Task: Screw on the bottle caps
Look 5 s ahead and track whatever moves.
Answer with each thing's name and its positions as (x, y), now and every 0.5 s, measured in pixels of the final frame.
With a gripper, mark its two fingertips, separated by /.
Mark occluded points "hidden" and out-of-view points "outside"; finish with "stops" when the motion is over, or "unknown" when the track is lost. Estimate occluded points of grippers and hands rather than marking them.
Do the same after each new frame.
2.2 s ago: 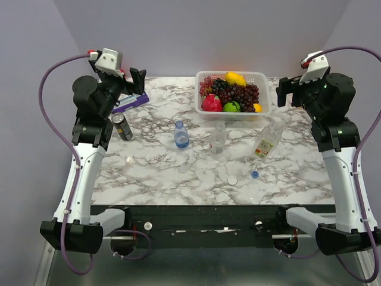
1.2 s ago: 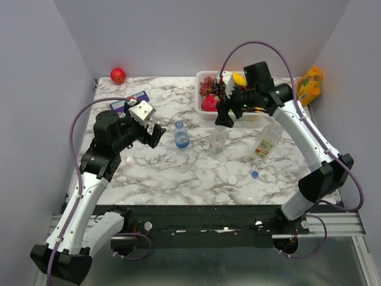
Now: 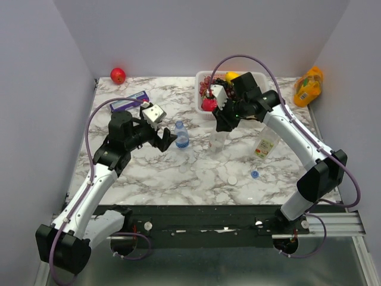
clear bottle with red-and-white label: (218, 139) (210, 128) (209, 133) (192, 117) (150, 100) (104, 89) (107, 93) (109, 94) (111, 96) (137, 104) (171, 126)
robot's left gripper: (163, 120)/(178, 136) (195, 132)/(203, 152) (204, 136)/(209, 153) (196, 131)/(202, 145) (139, 100)/(153, 108) (112, 101)/(127, 103) (115, 106)/(130, 109) (117, 108)/(132, 111) (118, 109)/(133, 111) (133, 116)/(146, 122) (177, 138)/(183, 151)
robot's right gripper: (218, 129)/(220, 123) (216, 119)/(218, 112) (215, 124)/(215, 117) (213, 123)/(215, 108) (210, 148)/(210, 128) (188, 175)/(182, 165) (186, 174)/(180, 164) (185, 174)/(180, 165) (184, 173)/(180, 167) (189, 170)/(186, 164) (219, 129)/(219, 121)

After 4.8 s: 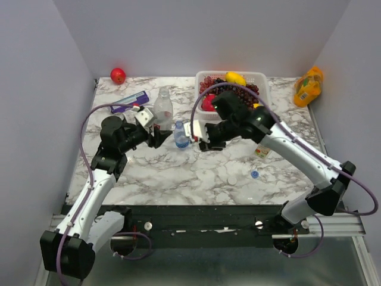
clear bottle with red-and-white label: (163, 111) (181, 142) (190, 157) (190, 158) (190, 159) (190, 161) (190, 161) (190, 161) (188, 159) (186, 156) (184, 152)
robot's left gripper: (163, 119)/(172, 130) (188, 156)/(192, 170) (192, 156)/(196, 170) (190, 155)/(194, 169) (190, 157)/(194, 171) (190, 159)/(194, 173) (190, 159)/(194, 173) (190, 159)/(194, 172) (189, 157)/(194, 170) (185, 153)/(191, 165) (177, 153)/(185, 163)
robot's right gripper: (202, 149)/(201, 141) (212, 125)/(212, 116) (195, 144)/(193, 135) (199, 151)/(196, 143) (201, 153)/(198, 145) (204, 152)/(201, 144) (202, 154)/(200, 146) (201, 155)/(198, 147) (199, 153)/(195, 145) (195, 150)/(193, 143) (189, 147)/(190, 140)

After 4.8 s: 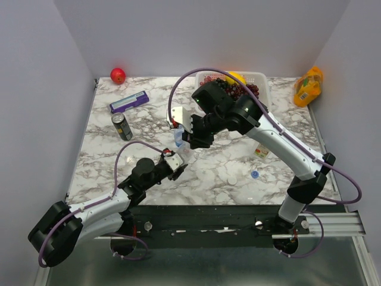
clear bottle with red-and-white label: (184, 154) (185, 150) (186, 148) (189, 151) (192, 157) stops
white bottle cap: hidden hidden hidden hidden (198, 142) hidden hidden hidden hidden (202, 149) hidden
robot's left gripper: (180, 152)/(188, 163) (175, 155)/(184, 164) (181, 150)/(189, 160) (186, 155)/(194, 165) (190, 159)/(196, 171) (191, 159)/(196, 171) (191, 157)/(197, 169) (189, 154)/(196, 165) (189, 156)/(194, 168) stops
robot's right gripper: (191, 147)/(191, 140) (188, 145)/(190, 139) (191, 139)/(195, 129) (193, 139)/(200, 116) (205, 157)/(201, 131) (202, 161)/(194, 137) (204, 161)/(196, 138) (211, 162)/(205, 139) (213, 156)/(208, 134) (208, 160)/(200, 141) (202, 156)/(195, 143)

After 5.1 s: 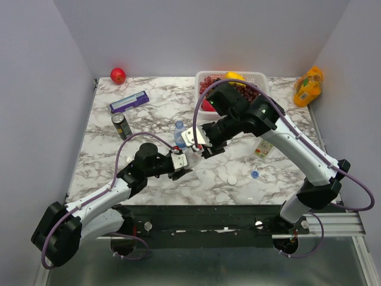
clear bottle with red-and-white label: (192, 157) (192, 157) (189, 151) (185, 143) (185, 139) (189, 140) (199, 138) (228, 126) (236, 125) stops
robot's left gripper: (189, 156)/(193, 170) (190, 154)/(194, 168) (184, 150)/(190, 162) (176, 150)/(186, 159) (180, 150)/(189, 158) (188, 148)/(196, 158) (189, 149)/(198, 159) (181, 147)/(194, 162) (177, 150)/(191, 164) (176, 148)/(190, 161) (175, 148)/(189, 161)
robot's right gripper: (201, 155)/(195, 143) (201, 153)/(197, 144) (197, 145)/(195, 137) (191, 134)/(193, 129) (199, 137)/(204, 123) (191, 133)/(197, 120) (190, 127)/(192, 122) (227, 116)/(231, 110) (237, 112)/(241, 107) (236, 112)/(241, 107) (235, 115)/(241, 107)

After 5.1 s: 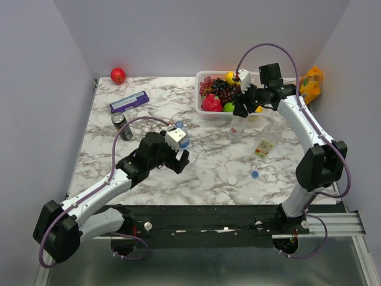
small blue water bottle: (182, 135) (182, 135) (182, 135) (182, 135) (184, 135) (192, 132) (194, 138) (194, 139) (195, 139) (190, 140) (189, 141)
robot's left gripper: (175, 148)/(189, 161) (148, 121)/(168, 131) (128, 109)/(150, 115) (123, 111)/(145, 116) (138, 120)/(157, 129) (177, 136)/(186, 153) (191, 135)/(200, 152) (198, 139)/(205, 155) (199, 141)/(205, 154) (194, 143)/(200, 156) (191, 145)/(198, 157)
robot's right gripper: (234, 113)/(242, 105) (210, 96)/(218, 83) (178, 126)/(183, 113) (175, 128)/(179, 119) (178, 126)/(180, 121) (190, 122)/(191, 116) (190, 127)/(192, 121) (191, 130)/(192, 124) (191, 130)/(193, 124) (231, 136)/(234, 123) (254, 181)/(248, 169)

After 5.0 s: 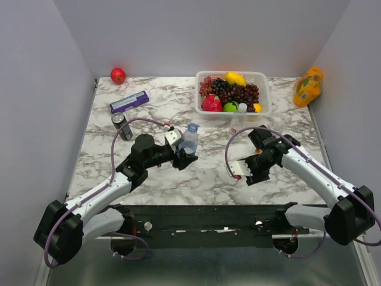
small blue water bottle: (189, 141) (187, 140) (186, 139) (185, 138) (185, 145) (195, 163) (196, 162) (196, 164) (196, 165) stops
blue bottle cap: hidden hidden hidden hidden hidden (217, 139) (206, 152) hidden hidden hidden hidden
robot's left gripper: (191, 145)/(198, 157) (189, 144)/(196, 156) (187, 142)/(194, 154) (186, 142)/(194, 154) (186, 148)/(193, 160) (197, 159)/(202, 174) (200, 157)/(204, 172) (200, 159)/(204, 175) stops
robot's right gripper: (254, 181)/(248, 169) (256, 179)/(251, 170) (257, 177)/(252, 169) (256, 177)/(252, 171) (248, 163)/(246, 157) (217, 143)/(216, 136) (207, 158)/(205, 150) (205, 160)/(203, 153) (203, 161)/(201, 154) stops

